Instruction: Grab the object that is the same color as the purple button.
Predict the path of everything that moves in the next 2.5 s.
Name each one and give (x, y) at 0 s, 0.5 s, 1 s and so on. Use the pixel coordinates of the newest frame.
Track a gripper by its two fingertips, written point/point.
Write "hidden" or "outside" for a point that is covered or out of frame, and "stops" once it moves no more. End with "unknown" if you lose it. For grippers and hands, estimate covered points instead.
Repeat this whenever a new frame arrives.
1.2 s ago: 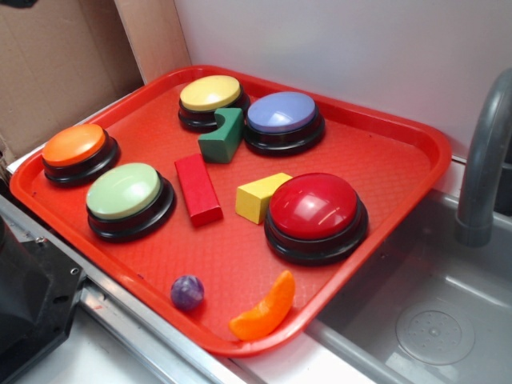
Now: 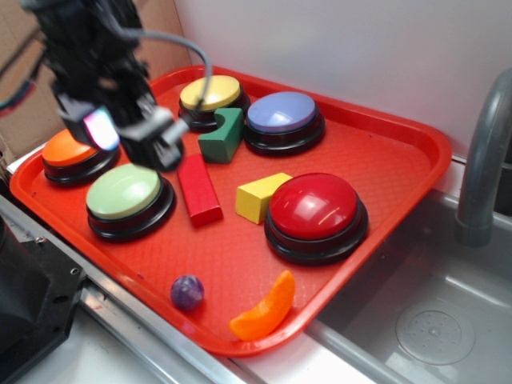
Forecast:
purple ball: (187, 293) (187, 293) (187, 293) (183, 284) (170, 234) (156, 108)
orange fruit slice: (266, 310) (267, 309) (270, 305) (266, 299) (262, 298) (262, 298)
robot's right gripper: (115, 150)/(165, 163) (173, 240)/(222, 268) (176, 285)/(229, 321) (180, 295)/(219, 319) (170, 245)/(205, 265) (158, 85)/(195, 87)

